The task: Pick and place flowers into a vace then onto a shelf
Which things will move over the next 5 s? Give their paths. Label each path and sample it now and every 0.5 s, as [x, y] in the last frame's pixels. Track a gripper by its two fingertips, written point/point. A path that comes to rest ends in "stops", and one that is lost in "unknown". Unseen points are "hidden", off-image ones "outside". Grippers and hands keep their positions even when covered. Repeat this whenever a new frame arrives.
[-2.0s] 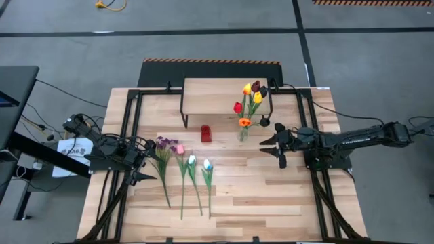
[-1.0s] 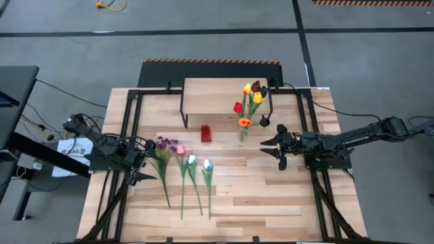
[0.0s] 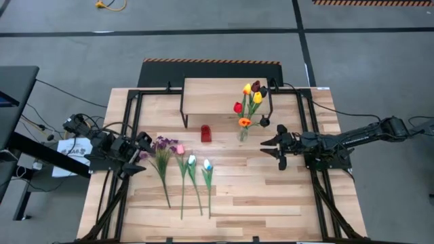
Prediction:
robot's left gripper: [155, 153]/[146, 168] [166, 151]/[161, 164] [169, 152]/[165, 165] [174, 154]/[171, 166] [183, 153]/[185, 165] [203, 166]/[206, 179] [208, 174]/[215, 184] [206, 176]/[214, 185] [204, 177]/[214, 184] [204, 176]/[214, 183] [207, 176]/[214, 180]

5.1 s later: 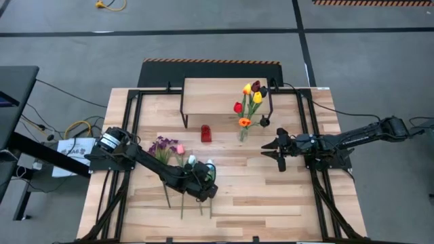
white tulip with green stem: [210, 182] [210, 182] [210, 183] [211, 184] [216, 185] [217, 177] [208, 159] [209, 147] [210, 136] [201, 124] [200, 114]
robot's left gripper: [208, 176]/[214, 180] [208, 174]/[214, 178] [209, 175]/[212, 178] [213, 179]/[213, 179] [220, 182]/[220, 182] [223, 174]/[223, 174] [207, 153]/[207, 153] [212, 139]/[213, 139] [212, 133]/[212, 133] [199, 121]/[199, 121] [199, 111]/[199, 111]

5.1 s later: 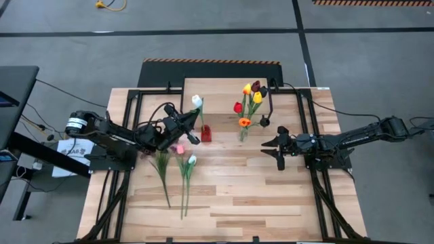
white tulip with green stem: [200, 112] [202, 108] [202, 108] [203, 107] [204, 108] [206, 113] [210, 120] stops
robot's left gripper: [199, 109]/[199, 109] [201, 107]/[201, 107] [202, 106]/[202, 106] [203, 106]/[203, 106] [204, 106]/[204, 106] [204, 109]/[206, 110] [205, 119]/[209, 123] [197, 141]/[199, 147] [188, 168]/[189, 173] [201, 181]/[203, 186] [200, 176]/[203, 182]

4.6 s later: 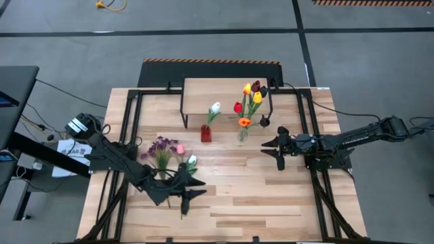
white tulip with green stem: [189, 178] [189, 178] [189, 178] [190, 178] [190, 178] [190, 178] [190, 178] [190, 178] [190, 178] [193, 179] [199, 181]
robot's left gripper: [206, 184]/[207, 190] [200, 178]/[203, 183] [190, 179]/[194, 182] [188, 177]/[192, 180] [186, 174]/[190, 177] [185, 173]/[189, 176] [185, 173]/[190, 177] [186, 175]/[190, 178] [186, 175]/[190, 178] [187, 177]/[191, 180] [196, 179]/[198, 181]

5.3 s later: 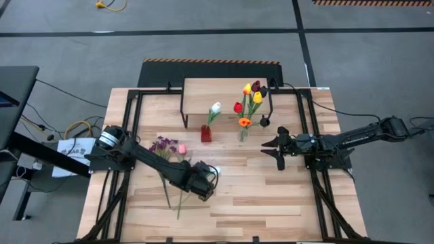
white tulip with green stem: [203, 184] [212, 181] [216, 165] [237, 184] [255, 198] [262, 199] [261, 214] [243, 182] [224, 149] [208, 121] [200, 115]
robot's left gripper: [201, 180]/[201, 181] [210, 180]/[211, 180] [214, 164]/[214, 164] [227, 178]/[227, 178] [248, 187]/[248, 187] [255, 198]/[255, 198] [255, 210]/[255, 210] [202, 157]/[202, 157] [203, 136]/[203, 136] [210, 119]/[210, 119] [209, 113]/[209, 113]

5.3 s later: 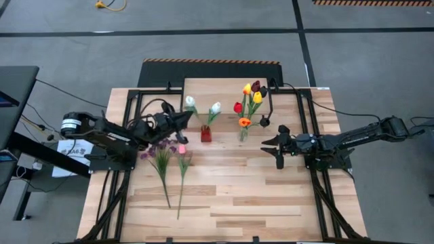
white tulip with green stem: [195, 112] [195, 110] [195, 109] [197, 108] [199, 105] [200, 105] [203, 108] [208, 114] stops
robot's left gripper: [193, 111]/[193, 111] [192, 110]/[192, 110] [192, 107]/[192, 107] [193, 107]/[193, 107] [196, 105]/[196, 105] [198, 106]/[198, 106] [199, 107]/[200, 109] [201, 116]/[203, 121] [192, 138]/[193, 143] [183, 165]/[182, 169] [176, 161]/[180, 165]

